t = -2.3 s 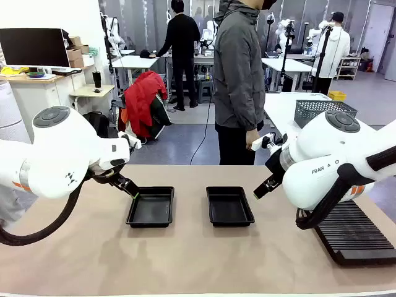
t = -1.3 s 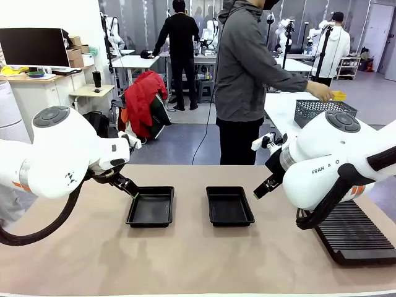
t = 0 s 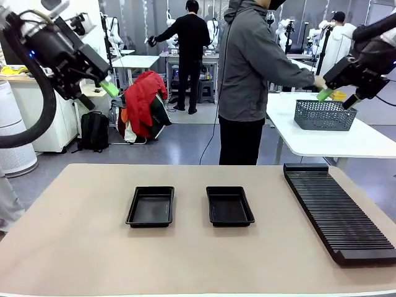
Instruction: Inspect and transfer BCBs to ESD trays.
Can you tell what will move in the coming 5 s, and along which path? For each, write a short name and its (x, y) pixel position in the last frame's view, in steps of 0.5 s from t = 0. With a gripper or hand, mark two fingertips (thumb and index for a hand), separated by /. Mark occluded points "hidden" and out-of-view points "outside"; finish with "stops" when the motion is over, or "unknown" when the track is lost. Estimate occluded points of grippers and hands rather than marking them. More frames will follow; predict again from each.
green circuit board: hidden (308, 59) (305, 66) (307, 67) (309, 67) (305, 66) (303, 66) (304, 66) (305, 68) (312, 69) (312, 70)
hand on the left: (325, 87)/(329, 90) (312, 55)/(316, 62) (310, 59)/(314, 63) (297, 79)/(299, 85) (295, 75)/(298, 80) (301, 69)/(304, 74) (303, 67)/(307, 71) (304, 67)/(308, 72) (305, 69)/(309, 74) (308, 65)/(315, 75) (310, 68)/(314, 74)
hand on the right: outside (307, 54)/(311, 53) (303, 58)/(309, 56) (303, 70)/(315, 64) (303, 69)/(317, 62) (299, 65)/(305, 62) (296, 64)/(300, 64) (296, 64)/(300, 65) (296, 64)/(301, 65) (292, 65)/(296, 66) outside
robot's left gripper: (116, 98)/(95, 109) (105, 83)/(84, 101) (89, 75)/(66, 96) (89, 71)/(66, 93) (89, 71)/(66, 94) (89, 71)/(67, 93) (89, 71)/(67, 93) (89, 71)/(67, 93) (89, 71)/(67, 93) (89, 72)/(65, 93) (89, 73)/(63, 92)
robot's right gripper: (343, 108)/(319, 101) (361, 105)/(338, 89) (370, 102)/(350, 81) (368, 102)/(349, 80) (371, 100)/(351, 78) (379, 91)/(359, 69) (386, 89)/(365, 67) (391, 90)/(369, 68) (395, 91)/(372, 70) outside/(372, 71) (392, 93)/(368, 74)

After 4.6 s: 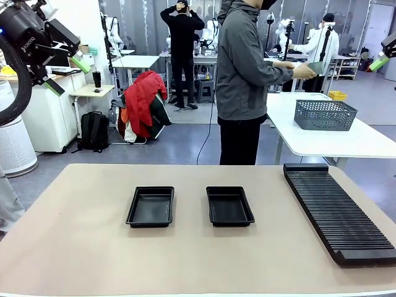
green circuit board: (314, 69) (311, 70) (310, 69) (308, 70) (301, 71) (276, 87) (289, 116) (313, 149) (322, 172) (321, 184) (321, 184)
hand on the left: (309, 64)/(316, 75) (311, 69)/(314, 74) (310, 71)/(312, 75) (307, 69)/(310, 74) (302, 68)/(306, 74) (277, 82)/(281, 89) (246, 106)/(248, 111) (215, 130)/(214, 135) (200, 142)/(198, 146) (195, 145)/(193, 149) (185, 150)/(183, 154)
hand on the right: (291, 66)/(295, 67) outside outside outside outside (271, 79)/(275, 84) (290, 105)/(294, 110) (314, 138)/(319, 142) (323, 160)/(329, 165) (317, 168)/(323, 174) (290, 146)/(296, 151)
robot's left gripper: (89, 72)/(64, 92) (89, 73)/(63, 92) (90, 73)/(62, 91) (90, 71)/(60, 87) stops

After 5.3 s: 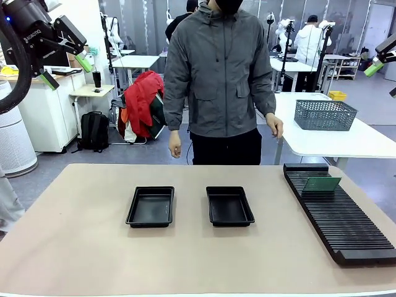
green circuit board: hidden hidden hidden hidden hidden hidden hidden hidden (317, 77) (301, 72) (298, 77)
hand on the left: (179, 153)/(177, 157) (200, 153)/(199, 159) (232, 147)/(231, 153) (284, 115)/(283, 120) (322, 96)/(321, 101) (325, 106)/(324, 112) (323, 110)/(323, 116) (325, 100)/(326, 106) (320, 70)/(323, 76) (305, 67)/(308, 73) (302, 73)/(306, 79)
hand on the right: (275, 133)/(279, 138) (264, 133)/(266, 138) (260, 124)/(260, 129) outside outside outside outside outside outside (299, 65)/(305, 67) (296, 71)/(303, 72)
robot's right gripper: (391, 96)/(366, 77) (386, 100)/(362, 87) (371, 112)/(356, 115) (356, 123)/(354, 137) (348, 136)/(355, 152) (337, 148)/(350, 165) (324, 161)/(336, 177) (317, 171)/(328, 187) (317, 173)/(327, 189) stops

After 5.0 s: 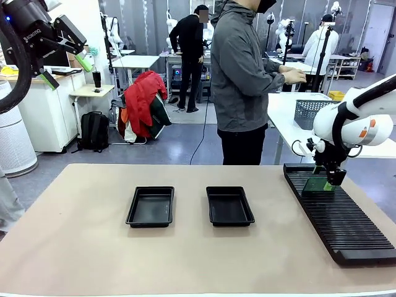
green circuit board: (321, 184) (321, 184) (321, 184) (321, 184) (321, 184) (321, 183) (322, 174) (335, 146) (347, 123) (351, 115) (350, 115)
green circuit board: (298, 77) (303, 76) (306, 79) (303, 78) (302, 77) (302, 78) (303, 80) (309, 84) (311, 84) (309, 81) (307, 78)
hand on the left: (302, 73)/(306, 79) (296, 82)/(298, 90) (299, 77)/(301, 82) (303, 76)/(305, 80) (303, 76)/(306, 80) (303, 76)/(306, 80) (302, 79)/(307, 86) (310, 80)/(315, 88) (314, 80)/(316, 85) (314, 77)/(315, 81) (312, 75)/(312, 80)
hand on the right: (296, 71)/(303, 72) (297, 78)/(311, 69) (299, 76)/(306, 78) (295, 74)/(300, 75) (294, 74)/(299, 75) (293, 74)/(299, 75) (293, 75)/(298, 76) (287, 79)/(291, 81) (283, 77)/(287, 79) (285, 74)/(289, 75) (289, 73)/(293, 72)
robot's right gripper: (316, 175)/(325, 189) (317, 176)/(324, 189) (317, 178)/(323, 188) (319, 180)/(323, 187) (320, 182)/(322, 186) (321, 183)/(321, 184) (323, 175)/(323, 176) (337, 145)/(337, 146) (348, 121)/(348, 121) (351, 116)/(351, 117) (350, 117)/(350, 117)

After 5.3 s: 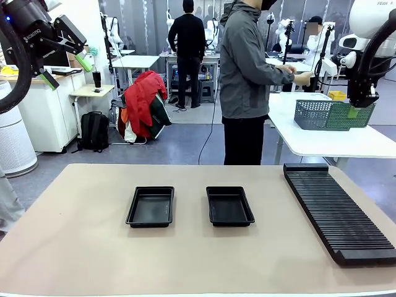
green circuit board: (350, 115) (325, 124) (299, 132) (256, 157) (208, 173) (174, 183) (153, 193) (149, 200) (145, 205) stops
green circuit board: (306, 77) (301, 74) (296, 72) hidden hidden hidden (329, 151) (326, 169) (323, 184) stops
hand on the left: (311, 74)/(311, 79) (305, 74)/(305, 80) (298, 75)/(299, 80) (289, 77)/(291, 82) (231, 132)/(228, 138) (202, 144)/(199, 148) outside outside outside outside outside
hand on the right: (291, 72)/(296, 70) (294, 68)/(299, 67) (297, 65)/(303, 64) (288, 70)/(293, 69) outside outside (333, 140)/(340, 143) (328, 158)/(333, 162) (324, 173)/(330, 180) (308, 151)/(321, 157) outside
robot's right gripper: (350, 117)/(350, 117) (340, 118)/(340, 118) (297, 135)/(297, 135) (253, 159)/(252, 159) (209, 173)/(209, 173) (174, 183)/(174, 182) (151, 192)/(150, 192) (146, 200)/(145, 199) (147, 203)/(146, 203) stops

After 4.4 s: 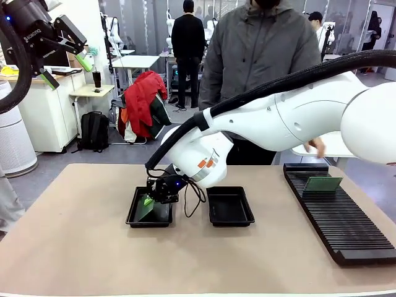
robot's left gripper: (90, 70)/(59, 86) (90, 70)/(59, 86) (90, 70)/(59, 86) (90, 70)/(59, 86) (90, 70)/(59, 86) (90, 70)/(59, 86) (90, 70)/(59, 86) (90, 70)/(59, 86) (90, 70)/(59, 86) (92, 77)/(62, 92) (109, 114)/(79, 124)
robot's right gripper: (146, 203)/(146, 203) (148, 204)/(145, 202) (155, 205)/(142, 198) (169, 199)/(146, 190) (182, 188)/(155, 182) (188, 185)/(160, 180) (187, 186)/(159, 181) (187, 186)/(159, 181) (187, 186)/(159, 181) (187, 184)/(159, 179) (190, 175)/(164, 164)

